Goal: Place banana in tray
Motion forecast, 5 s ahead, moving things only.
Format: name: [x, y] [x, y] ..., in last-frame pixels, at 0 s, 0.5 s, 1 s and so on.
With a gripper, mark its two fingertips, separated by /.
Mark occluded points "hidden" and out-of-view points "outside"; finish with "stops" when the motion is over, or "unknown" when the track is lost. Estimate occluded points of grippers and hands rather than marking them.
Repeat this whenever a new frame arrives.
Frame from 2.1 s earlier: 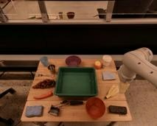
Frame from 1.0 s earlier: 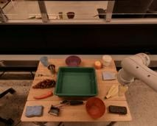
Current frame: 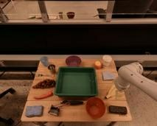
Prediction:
robot's right gripper: [117, 98]/[112, 82] [116, 98]/[112, 82] [117, 97]/[113, 81] [118, 97]/[114, 81] [118, 97]/[114, 82] [119, 96]/[114, 81] [118, 95]/[113, 80] [118, 95]/[113, 81] [118, 95]/[113, 80] [118, 95]/[113, 80] [116, 92]/[113, 84]

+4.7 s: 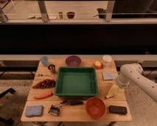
yellow banana bunch: [113, 91] [112, 90] [111, 89] [111, 87] [109, 86] [103, 81] [93, 79] [87, 79] [83, 80] [80, 81] [80, 82]
robot's right gripper: [117, 94]/[113, 82] [115, 90]/[114, 86] [116, 88]/[115, 87] [118, 84]/[117, 83] [117, 82]/[116, 81] [108, 78]/[107, 76] [97, 74]/[96, 73] [90, 78]/[89, 76] [82, 79]/[81, 77] [84, 77]/[83, 75] [86, 81]/[80, 73]

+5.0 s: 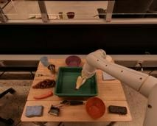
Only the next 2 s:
robot's right gripper: [86, 81]/[80, 73] [86, 84]/[78, 71] [86, 84]/[78, 71] [89, 81]/[81, 67] [98, 80]/[91, 65]

